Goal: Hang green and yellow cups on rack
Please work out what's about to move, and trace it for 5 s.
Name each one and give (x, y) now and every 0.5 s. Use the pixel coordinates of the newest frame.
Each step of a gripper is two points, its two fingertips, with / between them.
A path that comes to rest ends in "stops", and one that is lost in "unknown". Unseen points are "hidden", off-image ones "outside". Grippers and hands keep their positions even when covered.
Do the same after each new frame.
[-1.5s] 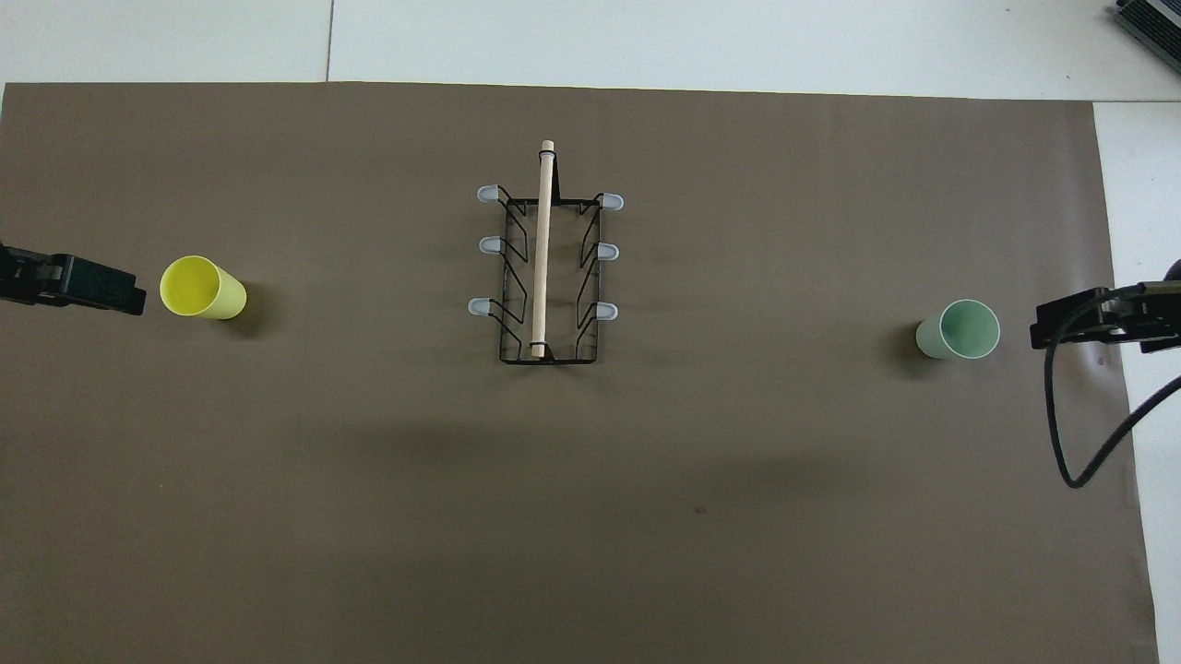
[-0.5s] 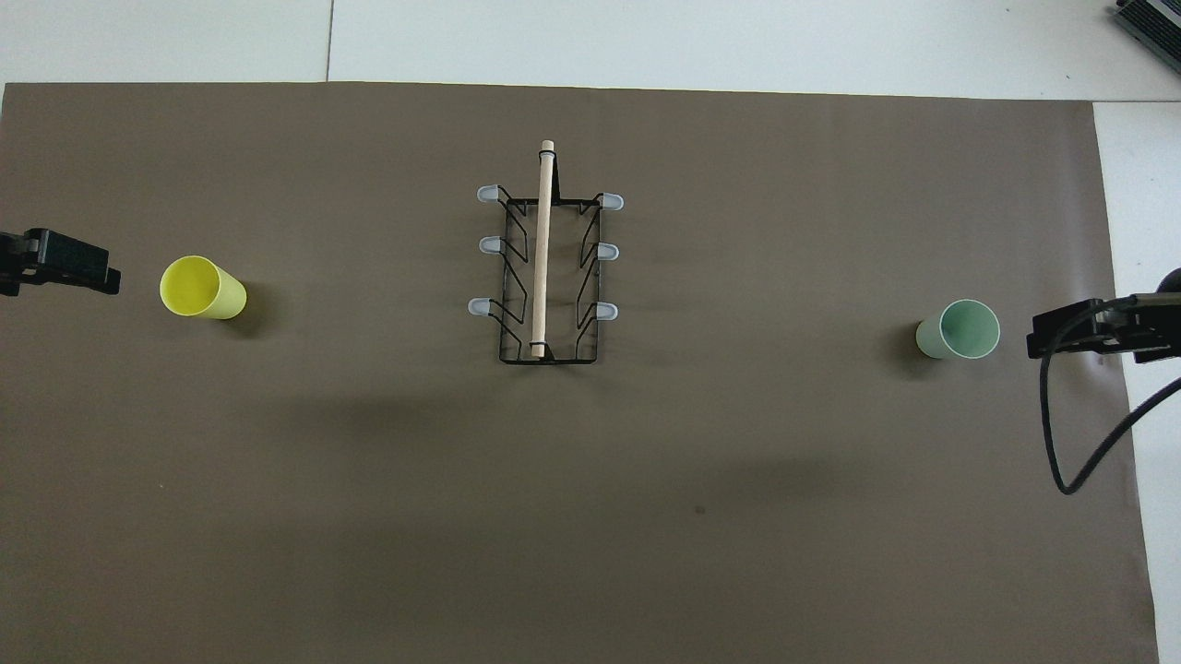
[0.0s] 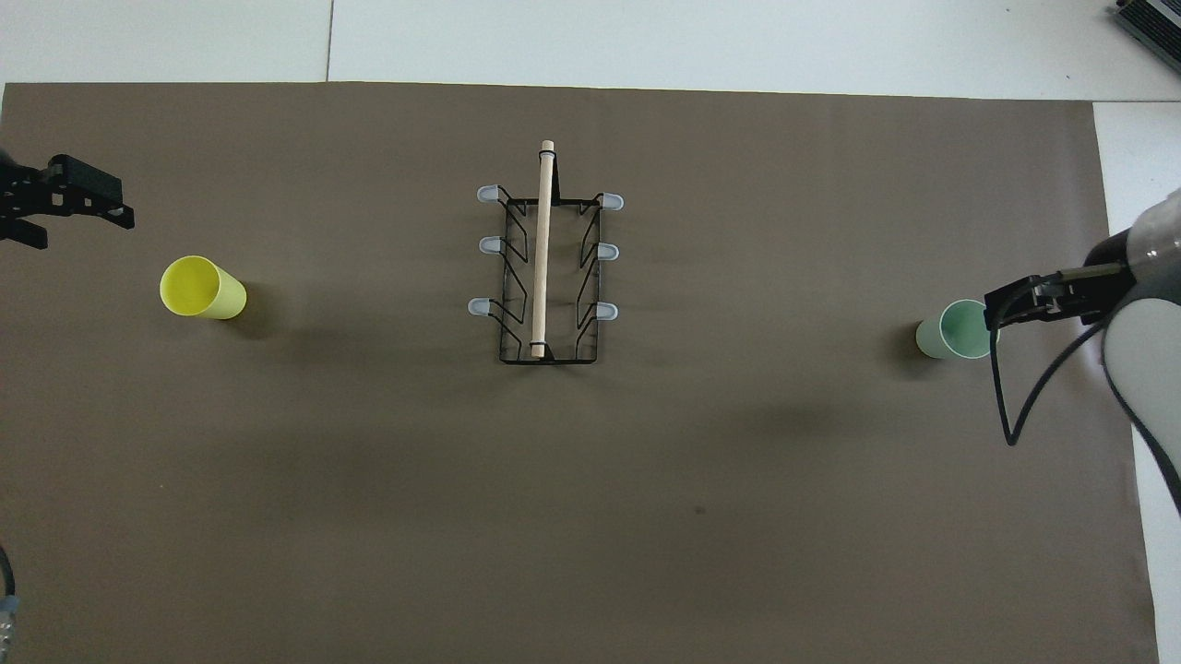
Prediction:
yellow cup: (203, 290) (203, 290) (203, 290) (203, 290) (203, 290) (203, 290) (203, 290) (203, 290) (203, 290) (210, 267) (182, 242)
pale green cup: (960, 330) (960, 330) (960, 330) (960, 330) (960, 330) (966, 329) (970, 326) (954, 313) (887, 291) (814, 261) (768, 238)
robot's left gripper: (126, 221)/(45, 240) (122, 206)/(62, 255) (127, 232)/(89, 290) (128, 245)/(122, 310) (124, 272)/(129, 337) (117, 271)/(126, 335) (137, 274)/(161, 331) (170, 288)/(200, 339) (192, 270)/(227, 318) (221, 250)/(250, 289) (193, 220)/(220, 267)
robot's right gripper: (1088, 315)/(998, 320) (983, 269)/(920, 311) (911, 263)/(906, 329) (916, 293)/(927, 356) (934, 295)/(946, 358) (956, 291)/(968, 353) (959, 301)/(968, 347) (947, 286)/(943, 333) (905, 271)/(883, 318) (831, 248)/(800, 292) (781, 221)/(746, 264)

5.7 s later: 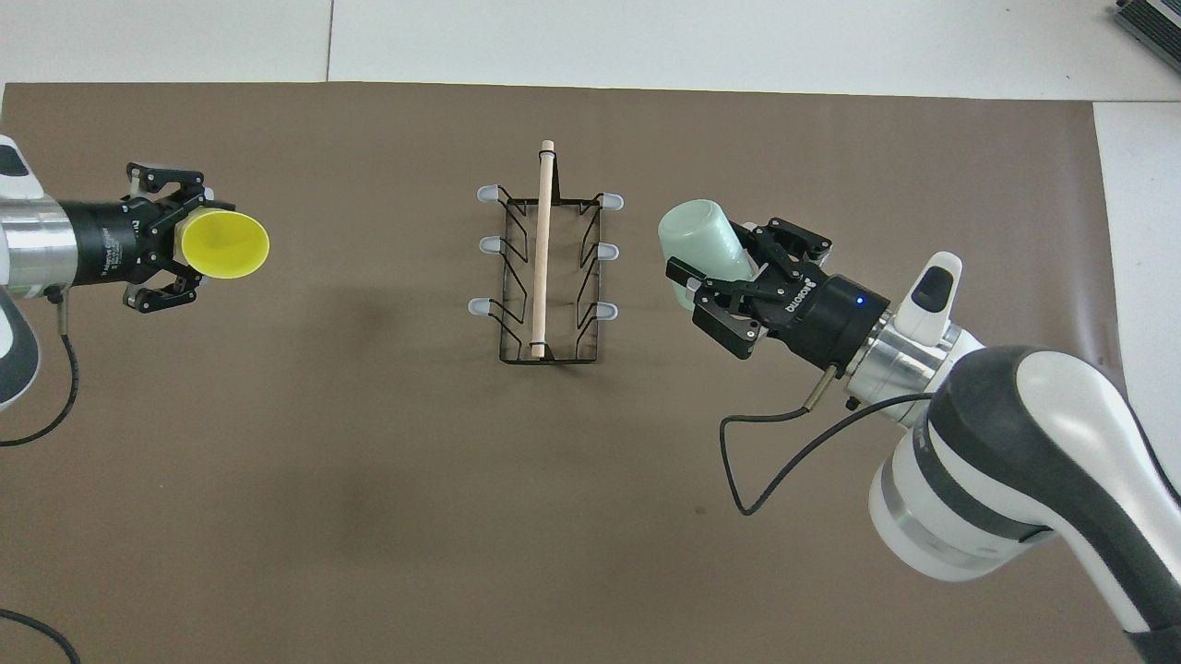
yellow cup: (221, 243) (331, 250) (376, 270) (421, 291) (465, 309) (484, 301) stops
pale green cup: (703, 247) (672, 261) (644, 283) (615, 304) (589, 324) (597, 313) (603, 308) (605, 310) (604, 316) stops
robot's left gripper: (234, 207)/(229, 262) (347, 209)/(317, 252) (426, 228)/(384, 261) (462, 246)/(419, 277) (493, 291)/(450, 319) (503, 280)/(441, 320) (474, 247)/(401, 282) (383, 226)/(299, 241) (219, 263)/(126, 252) (109, 296)/(12, 274) (112, 316)/(16, 296)
robot's right gripper: (709, 226)/(671, 265) (675, 237)/(636, 277) (640, 246)/(601, 289) (616, 264)/(580, 308) (592, 298)/(560, 343) (601, 284)/(568, 330) (608, 279)/(575, 324) (610, 282)/(578, 325) (629, 271)/(585, 329) (714, 233)/(659, 295) (811, 215)/(764, 286)

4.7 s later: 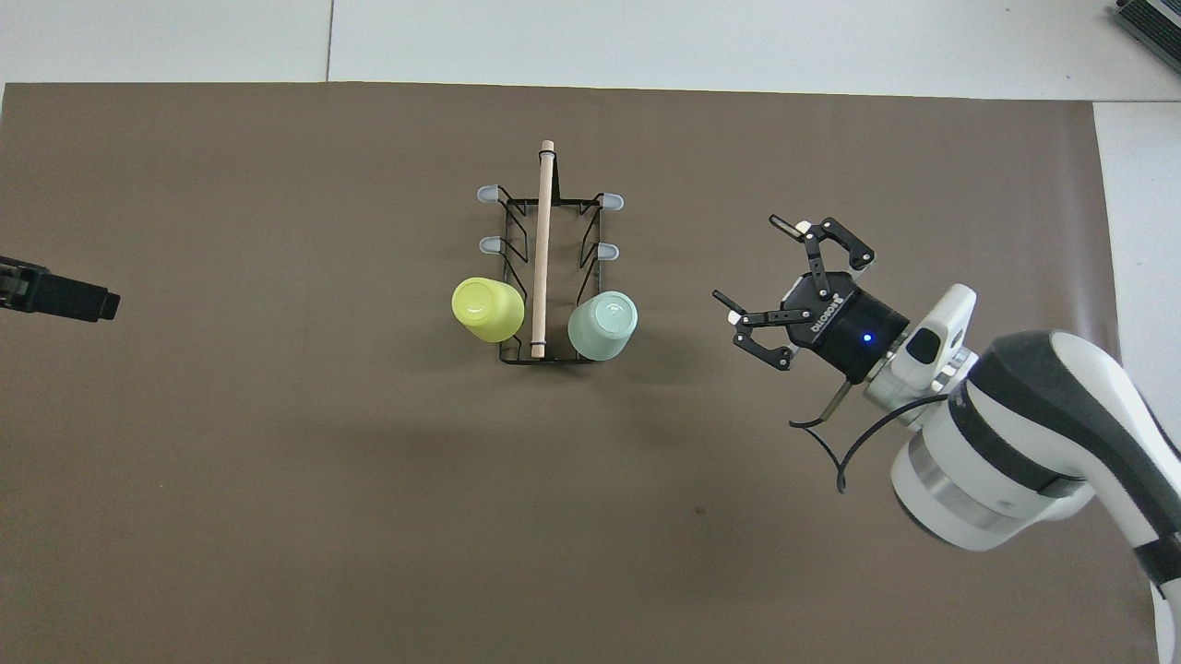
robot's right gripper: (773, 222)/(722, 290) (811, 215)/(764, 286) (811, 215)/(764, 286) (828, 216)/(787, 290) (828, 216)/(787, 290) (820, 221)/(785, 299) (819, 222)/(784, 300) (819, 222)/(784, 300) (821, 221)/(784, 299) (919, 182)/(870, 263) (940, 224)/(903, 303)

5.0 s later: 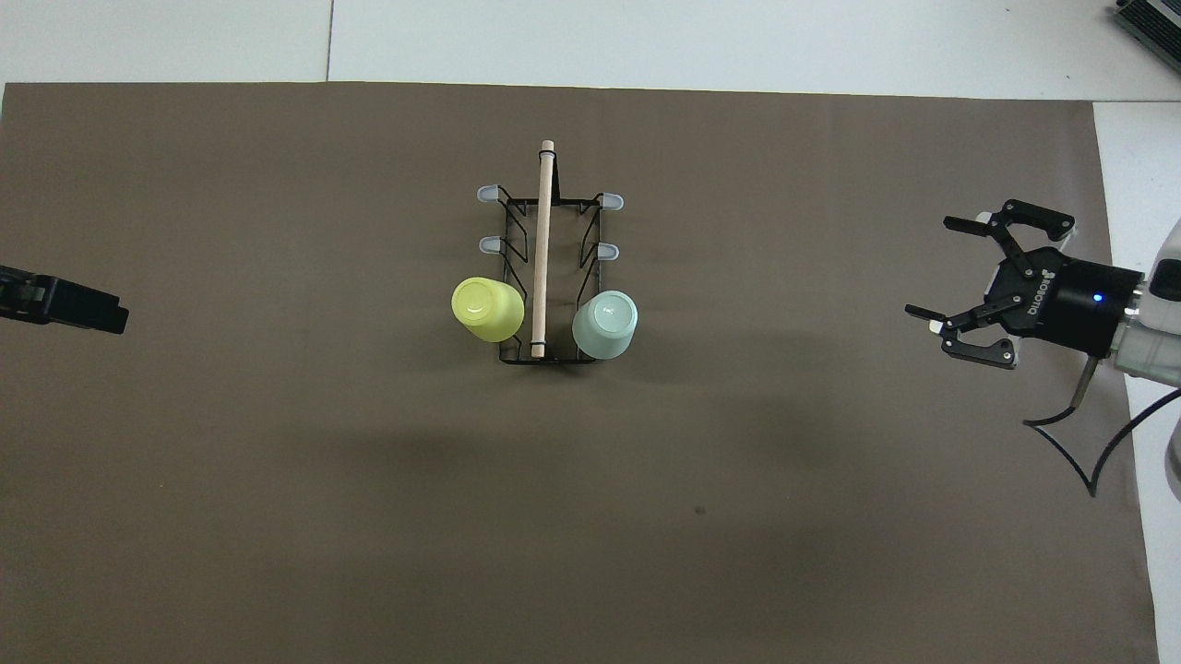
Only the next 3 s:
robot's right gripper: (942, 225)/(906, 305) (1016, 227)/(983, 305) (976, 229)/(913, 290) (1054, 285)/(956, 306) (1160, 329)/(1055, 329) (1163, 329)/(1058, 327) (1114, 329)/(1018, 329)

